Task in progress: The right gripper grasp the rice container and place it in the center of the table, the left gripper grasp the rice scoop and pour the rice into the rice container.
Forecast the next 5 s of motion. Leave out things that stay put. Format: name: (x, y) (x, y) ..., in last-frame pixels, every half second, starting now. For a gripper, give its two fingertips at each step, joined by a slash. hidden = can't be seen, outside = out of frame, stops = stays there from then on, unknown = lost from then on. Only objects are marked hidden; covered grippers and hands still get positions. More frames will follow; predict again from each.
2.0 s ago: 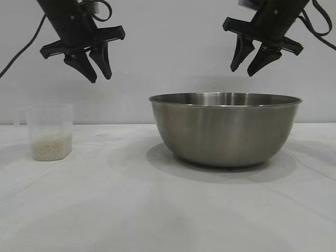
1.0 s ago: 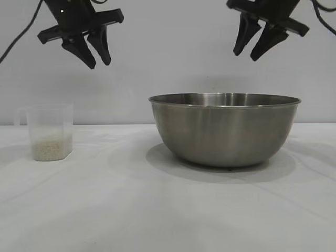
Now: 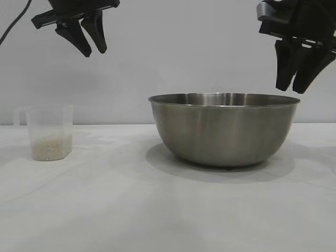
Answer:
stainless steel bowl: (225, 130) (225, 130) (188, 138) (172, 143) stops
left gripper: (88, 56)/(103, 52) (88, 56)/(104, 52) (88, 55)/(104, 51) (88, 55)/(104, 51) (88, 55)/(103, 52) (88, 55)/(103, 52) (88, 55)/(103, 52) (87, 56)/(103, 52) (83, 53)/(98, 51) (48, 25)/(66, 25) outside
right gripper: (281, 90)/(298, 93) (276, 112)/(288, 115) (244, 118)/(253, 120) (217, 101)/(236, 105) (260, 77)/(286, 77) outside outside outside outside outside outside

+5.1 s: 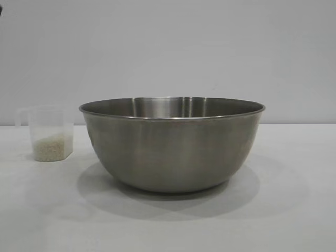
clear plastic measuring cup: (48, 132) (48, 132) (48, 132) (48, 132) (49, 132) (53, 130) (58, 109) (85, 73) (104, 71) (128, 69) (141, 67)
left gripper: outside (11, 89)/(7, 72) (11, 127)/(8, 116) (27, 130)/(16, 134) (36, 127)/(25, 130) (50, 120)/(36, 123) (59, 95)/(48, 97) (69, 73)/(84, 52) (98, 64)/(113, 44) (146, 45)/(149, 37) (166, 44)/(169, 36)

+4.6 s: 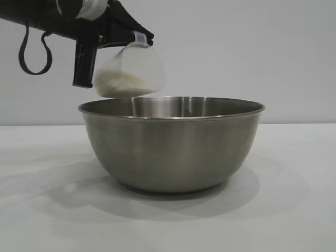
clear plastic measuring cup: (131, 69) (142, 67) (150, 61) (151, 48) (154, 37) (132, 30) (75, 69) (44, 117) (39, 137) (41, 144) (41, 144)
left gripper: (152, 43)/(153, 36) (168, 44)/(171, 36) (180, 41)/(184, 33) (174, 29)/(175, 22) (167, 17)/(164, 12) (134, 18)/(128, 14) (71, 61)/(68, 59) (36, 101)/(39, 104) (23, 126)/(28, 125) (15, 146)/(22, 138) outside

